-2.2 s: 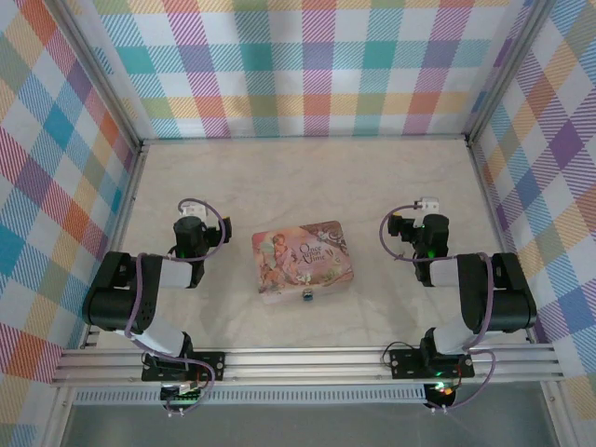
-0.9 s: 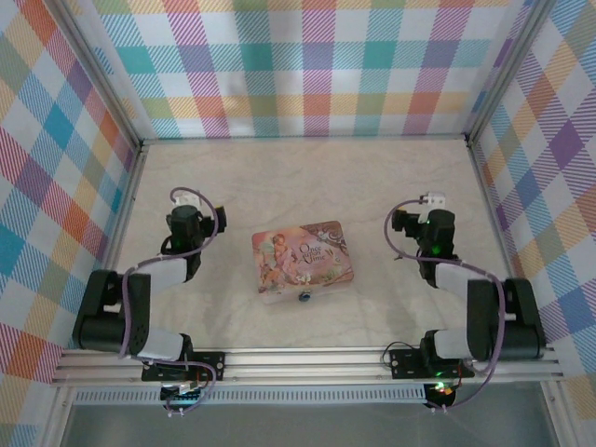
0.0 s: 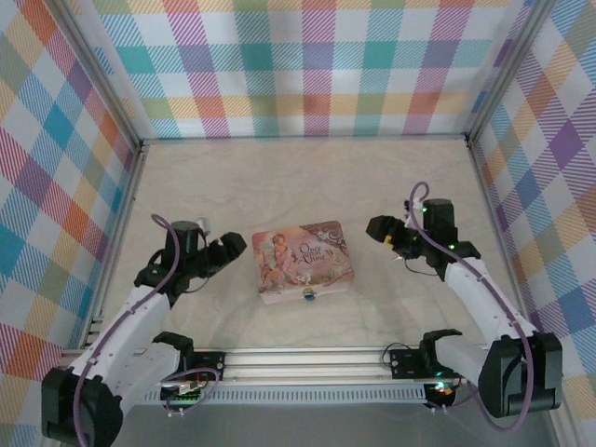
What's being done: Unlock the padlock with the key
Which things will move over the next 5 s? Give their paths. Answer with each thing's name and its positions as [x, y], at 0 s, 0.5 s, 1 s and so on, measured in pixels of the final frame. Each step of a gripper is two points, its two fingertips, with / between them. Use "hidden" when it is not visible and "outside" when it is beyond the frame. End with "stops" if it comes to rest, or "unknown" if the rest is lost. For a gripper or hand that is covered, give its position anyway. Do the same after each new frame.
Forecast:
pink illustrated box: [303, 262] [307, 248] [311, 235] [315, 225] [317, 220] stops
small teal padlock: [309, 295] [312, 281] [315, 266] [317, 255] [318, 250] [318, 249] [317, 249] hidden [318, 249] stops
robot's left gripper: [227, 257]/[244, 244] [256, 278]/[268, 269] [262, 261]/[274, 253] [277, 229]/[290, 224] [265, 224]/[288, 213] [257, 237]/[283, 229] [284, 253]/[311, 254] [288, 253]/[315, 254] [288, 253]/[314, 255] [278, 244]/[304, 243] [273, 203]/[291, 197]
robot's right gripper: [367, 228]/[383, 238] [338, 259]/[351, 266] [334, 241]/[348, 248] [344, 221]/[360, 229] [340, 219]/[361, 228] [381, 219]/[400, 227] [403, 245]/[414, 251] [400, 253]/[408, 257] [403, 253]/[403, 253] [404, 223]/[404, 224] [365, 184]/[366, 184]

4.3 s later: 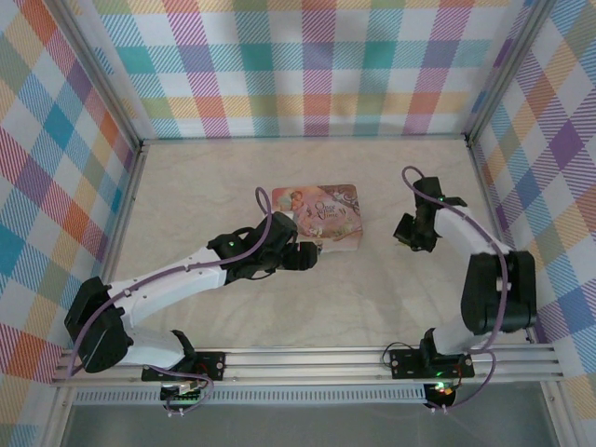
small silver key: [399, 244] hidden hidden hidden hidden hidden [306, 210] stops
robot's left gripper: [285, 252]/[311, 254] [267, 221]/[289, 215] [289, 191]/[305, 186] [311, 193]/[324, 190] [318, 191]/[325, 190] [320, 190]/[320, 190] [306, 199]/[306, 199] [306, 210]/[307, 210] stops
robot's right gripper: [405, 242]/[405, 242] [385, 192]/[385, 192] [342, 189]/[342, 189] [326, 199]/[326, 199] [323, 201]/[324, 201] [320, 201]/[326, 200] [331, 204]/[355, 203] [332, 207]/[337, 209] [315, 215]/[317, 214] [312, 217]/[313, 216] [309, 218]/[311, 217]

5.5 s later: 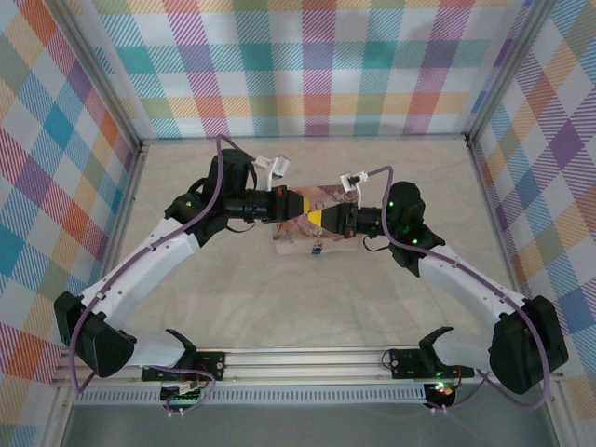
robot's left gripper: [309, 207]/[310, 207] [292, 204]/[303, 201] [300, 200]/[309, 196] [308, 197]/[310, 197] [307, 199]/[308, 199] [310, 203]/[310, 203] [310, 203]/[310, 203] [309, 203]/[310, 203] [305, 203]/[313, 201] [276, 210]/[296, 204] [257, 239]/[283, 232]
robot's right gripper: [310, 216]/[310, 216] [312, 214]/[312, 214] [313, 210]/[313, 210] [313, 207]/[313, 207] [313, 209]/[315, 208] [313, 211]/[316, 210] [312, 213]/[312, 213] [312, 214]/[312, 214] [312, 213]/[312, 213] [333, 208]/[333, 208] [372, 208]/[372, 208]

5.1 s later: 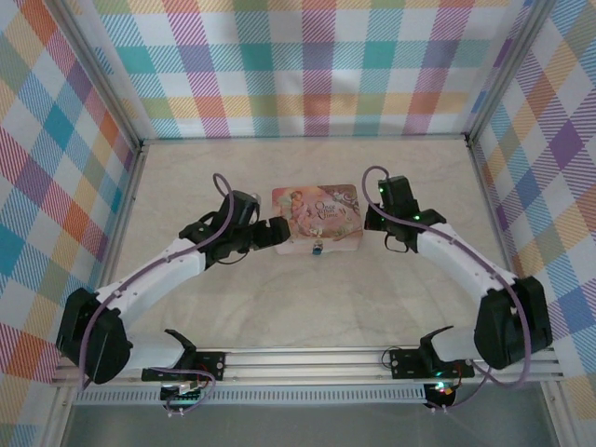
pink illustrated box: [318, 219] [314, 219] [308, 219] [303, 218] [301, 217] stops
small teal padlock: [317, 249] [314, 249] [307, 248] [300, 247] [297, 246] [298, 245] [297, 245] hidden hidden hidden hidden
robot's left gripper: [259, 238]/[284, 231] [261, 247]/[287, 240] [274, 258]/[301, 255] [282, 255]/[309, 258] [293, 251]/[319, 256] [302, 250]/[318, 254] [304, 250]/[317, 252] [291, 245]/[307, 247] [297, 246]/[313, 247] [299, 250]/[311, 251] [300, 245]/[312, 246]
robot's right gripper: [374, 213]/[375, 213] [370, 227]/[370, 227] [360, 231]/[360, 231] [352, 232]/[352, 232] stops

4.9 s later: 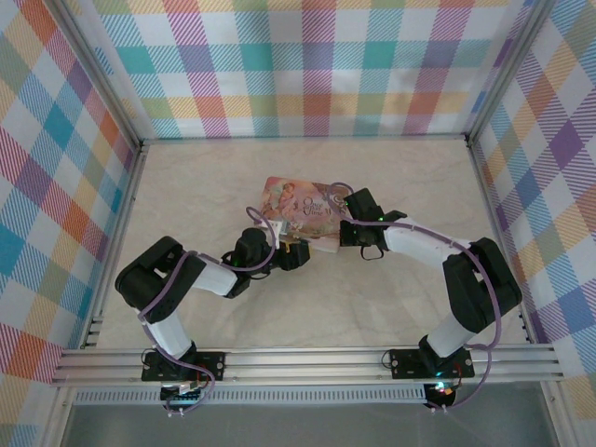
pink illustrated box: [304, 213] [304, 213] [304, 212] [304, 212] [304, 211] [302, 210] [298, 209] [297, 208] [296, 208] [295, 208] [291, 209]
robot's left gripper: [299, 246]/[310, 248] [297, 244]/[310, 244] [301, 244]/[311, 245] [303, 244]/[310, 244] [303, 243]/[311, 243] [302, 242]/[311, 242] [303, 242]/[312, 242] [301, 240]/[308, 239] [295, 240]/[299, 240] stops
robot's right gripper: [348, 234]/[348, 234] [348, 234]/[349, 234] [349, 234]/[349, 234] [349, 234]/[349, 234] [350, 233]/[350, 233] [361, 219]/[362, 219] [348, 198]/[348, 198] [344, 199]/[345, 199] [345, 206]/[345, 206] [345, 207]/[345, 207] [335, 194]/[335, 194]

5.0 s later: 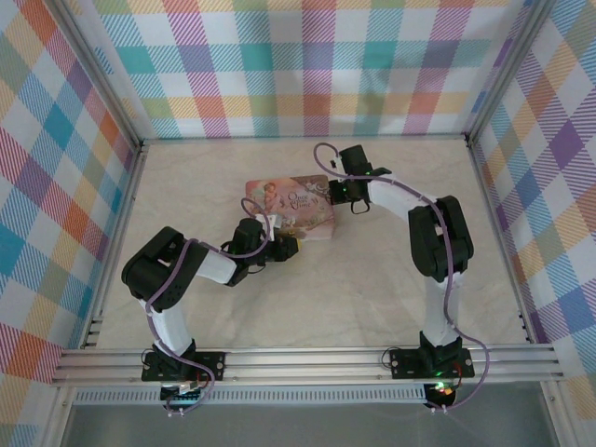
pink illustrated box: [291, 209] [291, 209] [292, 207] [292, 205] [294, 203] [295, 201] stops
small silver key: hidden hidden [359, 211] [349, 225] [342, 235] [328, 241] [319, 238] [311, 234] stops
robot's left gripper: [297, 244]/[299, 244] [298, 244]/[300, 243] [300, 240]/[302, 239] [302, 237]/[304, 235] [303, 234]/[305, 232] [305, 229]/[307, 228] [307, 227]/[308, 225] [309, 222]/[310, 221] stops
robot's right gripper: [335, 194]/[335, 194] [351, 203]/[352, 203] [363, 214]/[363, 214] [352, 223]/[352, 223] [344, 235]/[344, 235] [330, 243]/[330, 243] [319, 242]/[319, 242] [315, 237]/[315, 237] stops

